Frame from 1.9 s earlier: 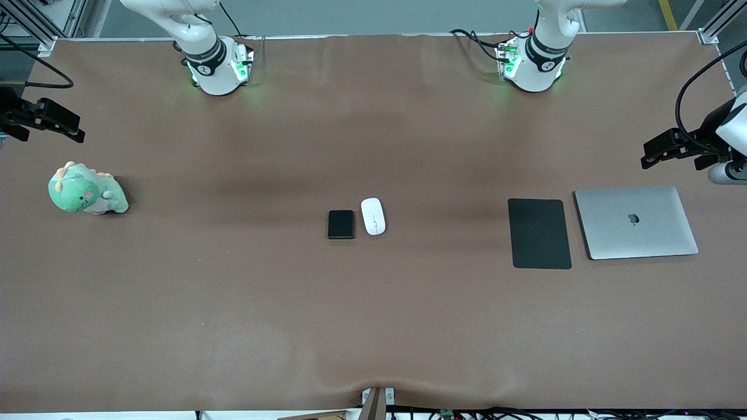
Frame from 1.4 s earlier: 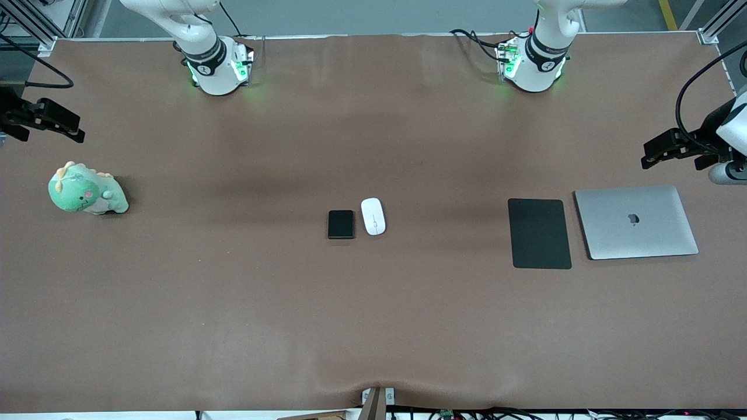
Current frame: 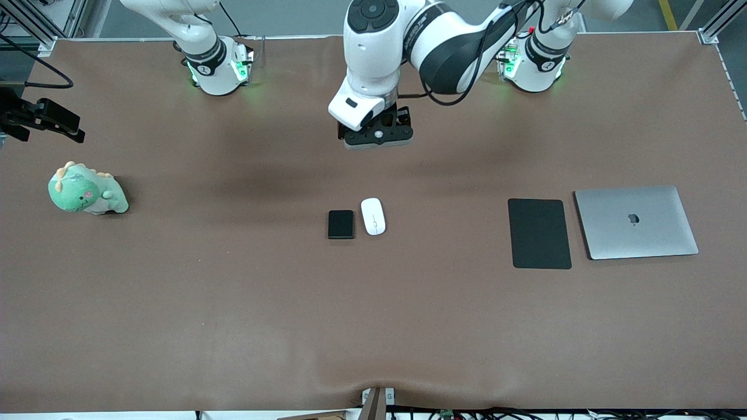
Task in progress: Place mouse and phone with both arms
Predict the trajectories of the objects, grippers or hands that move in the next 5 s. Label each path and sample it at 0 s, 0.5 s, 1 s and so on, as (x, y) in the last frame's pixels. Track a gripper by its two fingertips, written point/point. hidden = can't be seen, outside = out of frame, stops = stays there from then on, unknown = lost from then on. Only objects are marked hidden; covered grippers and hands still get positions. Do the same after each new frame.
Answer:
white computer mouse: (372, 216) (372, 216) (372, 216) (372, 216) (372, 216) (372, 216) hidden hidden (495, 175) (561, 179) (614, 184)
robot's left gripper: (354, 145)/(392, 141) (353, 182)/(387, 179) (358, 209)/(388, 205) (359, 218)/(389, 215) (359, 220)/(388, 217) (362, 222)/(382, 220) (366, 223)/(386, 219) (416, 200)/(440, 193) (478, 186)/(505, 178) (543, 189)/(570, 180) (613, 193)/(641, 187)
robot's right gripper: (31, 137)/(82, 139) (46, 147)/(95, 147) (62, 160)/(108, 160) (78, 169)/(122, 168) (93, 175)/(136, 173) (120, 181)/(161, 177) (141, 185)/(181, 184) (164, 186)/(204, 186) (189, 192)/(228, 194) (192, 194)/(230, 197) (241, 200)/(278, 204)

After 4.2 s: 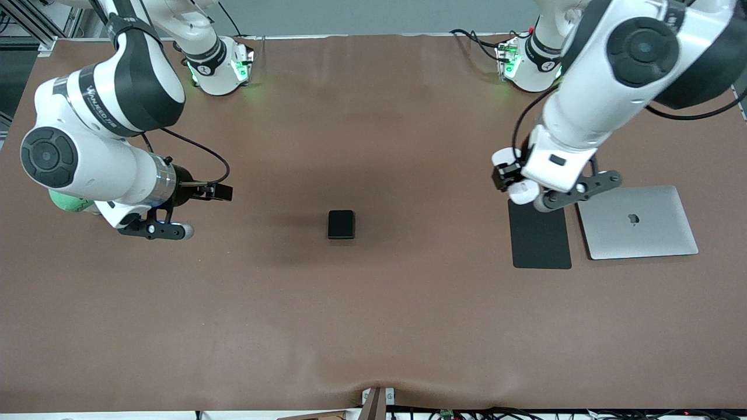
white computer mouse: (514, 175) (589, 181) (625, 185) (587, 209) (558, 227) (545, 235) stops
small black phone: (341, 224) (341, 224) (341, 224) (341, 224) (341, 224) (341, 224) (341, 224) (341, 224) (341, 224) (325, 223) (301, 223)
robot's left gripper: (502, 187)/(529, 179) (572, 192)/(599, 184) (616, 191)/(643, 189) (575, 218)/(598, 218) (543, 236)/(563, 237) (534, 240)/(555, 241) (543, 245)/(575, 248) (597, 199)/(637, 202) (627, 147)/(673, 150) (619, 147)/(665, 151) (632, 148)/(678, 149)
robot's right gripper: (191, 193)/(229, 196) (201, 196)/(239, 199) (255, 202)/(291, 206) (294, 205)/(328, 211) (319, 210)/(350, 217) (331, 213)/(362, 221) (329, 224)/(359, 229) (324, 226)/(354, 228) (326, 225)/(355, 227) (330, 225)/(354, 227) (311, 226)/(336, 229)

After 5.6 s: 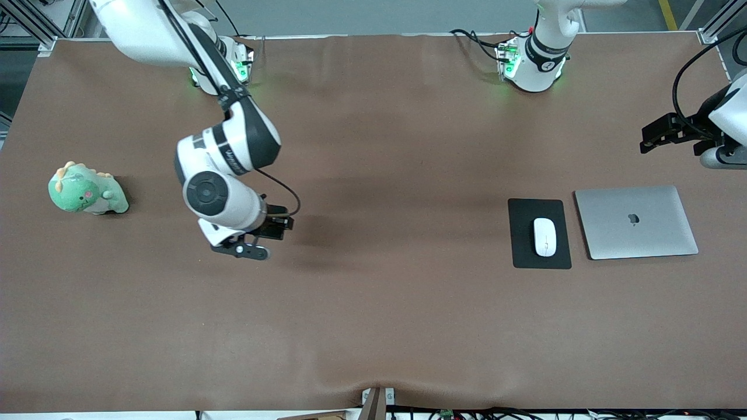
small black phone: (272, 222) (222, 208) (187, 198) (176, 199) (177, 203) stops
robot's right gripper: (256, 220)/(284, 225) (200, 207)/(228, 211) (176, 196)/(203, 198) (162, 201)/(187, 200) (158, 208)/(182, 207) (163, 209)/(186, 208) (164, 207)/(187, 209) (152, 209)/(181, 211) (126, 209)/(159, 209) (94, 200)/(132, 194) (63, 187)/(107, 178)

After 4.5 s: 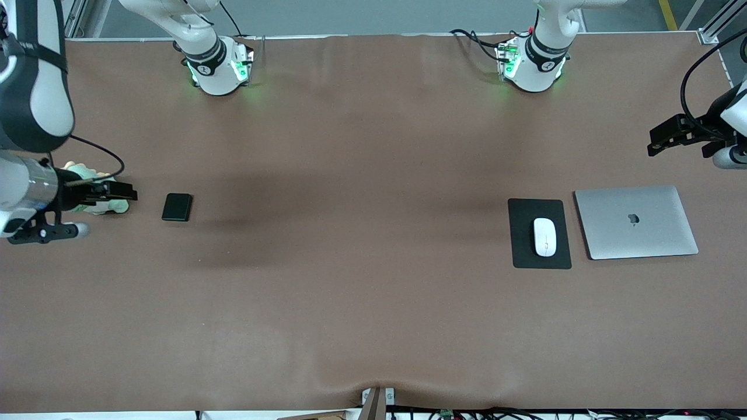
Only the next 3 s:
robot's right gripper: (96, 201)/(134, 196) (65, 188)/(109, 179) (44, 146)/(92, 138) (54, 126)/(101, 122) (49, 133)/(97, 129) (42, 132)/(91, 129) (41, 132)/(90, 129)

